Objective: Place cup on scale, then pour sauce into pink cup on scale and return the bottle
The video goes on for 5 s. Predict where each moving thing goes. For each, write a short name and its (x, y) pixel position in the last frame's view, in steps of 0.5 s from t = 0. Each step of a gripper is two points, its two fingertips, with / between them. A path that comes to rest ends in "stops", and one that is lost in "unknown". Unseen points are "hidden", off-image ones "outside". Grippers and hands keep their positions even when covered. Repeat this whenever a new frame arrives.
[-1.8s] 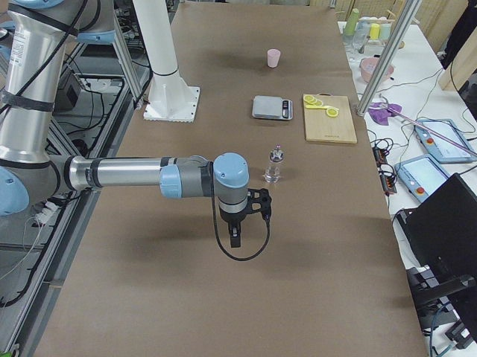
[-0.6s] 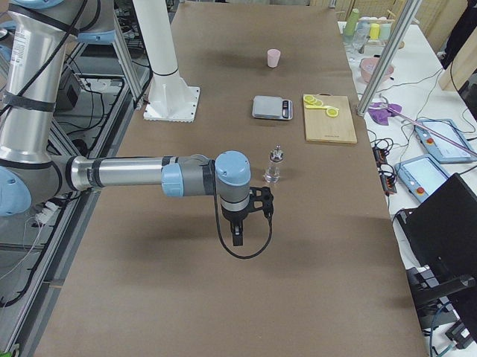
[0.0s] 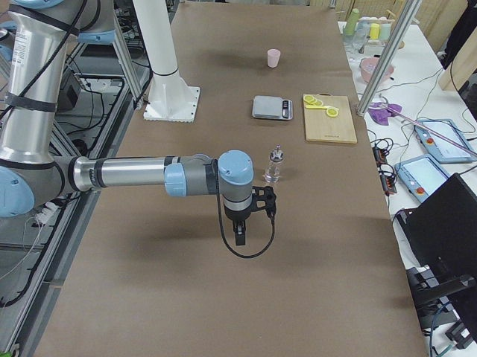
robot's left gripper: outside outside/(268, 0) outside/(267, 1) (270, 5)/(268, 8) (270, 20)/(269, 26) (270, 38)/(268, 44) (268, 45)/(267, 51) (270, 49)/(270, 54) (271, 50)/(271, 55) (270, 53)/(270, 56) (272, 55)/(272, 55)
robot's right gripper: (238, 217)/(240, 242) (242, 223)/(246, 248) (244, 223)/(249, 248) (243, 218)/(248, 243) stops

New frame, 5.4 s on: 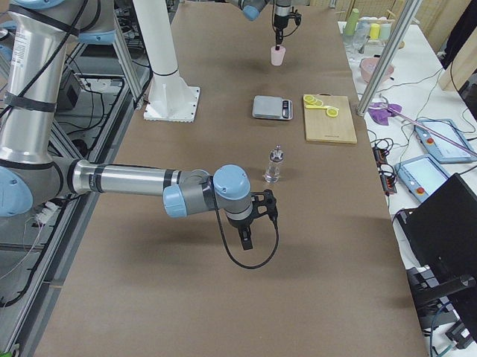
pink cup: (278, 56) (275, 67) (272, 79) (270, 89) (269, 92) (269, 95) stops
robot's left gripper: (276, 52)/(276, 52) (269, 64)/(269, 65) (267, 81)/(268, 81) (268, 89)/(268, 89) (267, 91)/(267, 92) (267, 91)/(267, 92) (267, 87)/(268, 93) (267, 69)/(268, 76) (269, 47)/(267, 54) (271, 42)/(270, 49) (272, 40)/(272, 47)
robot's right gripper: (243, 219)/(248, 244) (243, 219)/(248, 244) (243, 218)/(248, 243) (243, 218)/(248, 243) (243, 218)/(248, 243) (243, 218)/(248, 243) (243, 218)/(248, 243) (245, 214)/(251, 239) (256, 193)/(267, 211) (263, 172)/(276, 184) (263, 168)/(280, 180)

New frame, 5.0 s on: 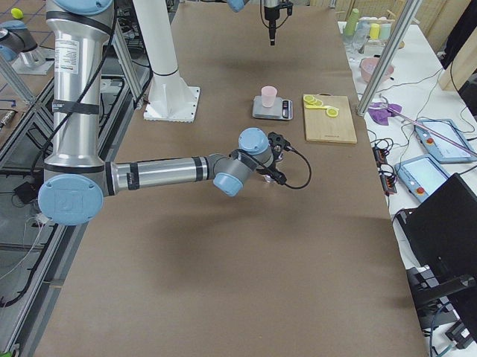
clear glass sauce bottle: (274, 166) (274, 166) (274, 166) (274, 166) (274, 166) (274, 166) (274, 166) (273, 165) (272, 164) (274, 159) (278, 153)
robot's right gripper: (263, 168)/(280, 180) (269, 163)/(287, 175) (266, 163)/(283, 175) (265, 165)/(281, 177) (266, 168)/(282, 180) (262, 165)/(277, 177) (266, 164)/(280, 176) (267, 163)/(280, 174) (267, 162)/(279, 171) (269, 159)/(280, 167) (275, 152)/(285, 160)

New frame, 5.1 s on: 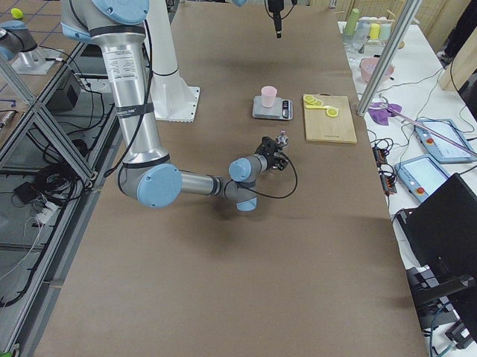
clear glass sauce bottle: (279, 152) (279, 135) (279, 125) (278, 115) (275, 110) (272, 108) (270, 106) (270, 105) (269, 103) (271, 104) (274, 105)
robot's left gripper: (276, 33)/(278, 40) (279, 28)/(282, 35) (280, 25)/(283, 32) (281, 22)/(282, 30) (280, 18)/(281, 26) (278, 17)/(277, 24) stops
robot's right gripper: (276, 151)/(287, 158) (277, 137)/(288, 143) (276, 122)/(287, 126) (271, 118)/(282, 121) (267, 116)/(279, 117) (267, 113)/(279, 113) (265, 114)/(277, 114) (264, 112)/(276, 112) (267, 112)/(279, 111) stops

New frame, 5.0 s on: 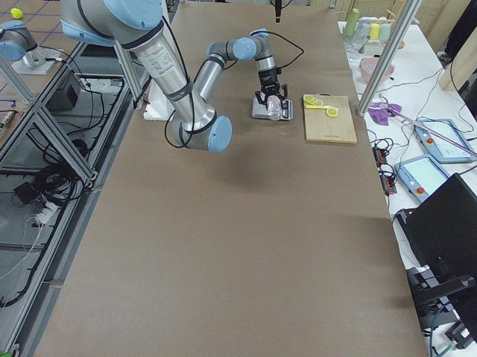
clear glass sauce bottle: (274, 105) (275, 103) (275, 102) (275, 101) (275, 101) (274, 104) (275, 108) (277, 115) (280, 131) (283, 149) (285, 166)
robot's right gripper: (269, 114)/(282, 111) (271, 112)/(284, 109) (270, 109)/(283, 106) (271, 110)/(284, 106) (271, 108)/(284, 104) (269, 111)/(282, 108) (269, 115)/(282, 113) (271, 121)/(284, 122) (274, 131)/(288, 134) (273, 149)/(285, 156) (279, 167)/(290, 176)

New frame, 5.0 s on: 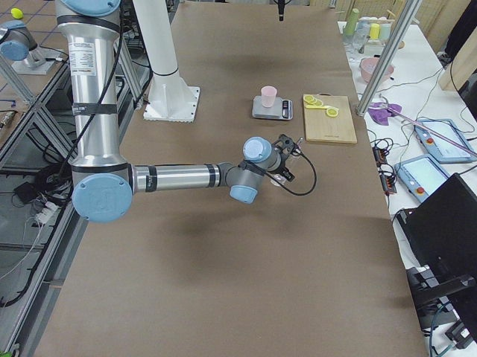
clear glass sauce bottle: (285, 166) (286, 172) (287, 178) (287, 183) (282, 181) (278, 180) (276, 180) (273, 181) (271, 183) stops
robot's right gripper: (279, 167)/(289, 176) (281, 175)/(291, 186) (283, 180)/(293, 191) (281, 180)/(292, 191) (274, 177)/(285, 187) (271, 178)/(282, 187) (270, 179)/(280, 188) (269, 179)/(279, 189) (261, 180)/(275, 194) (248, 189)/(263, 204) (243, 202)/(257, 219)

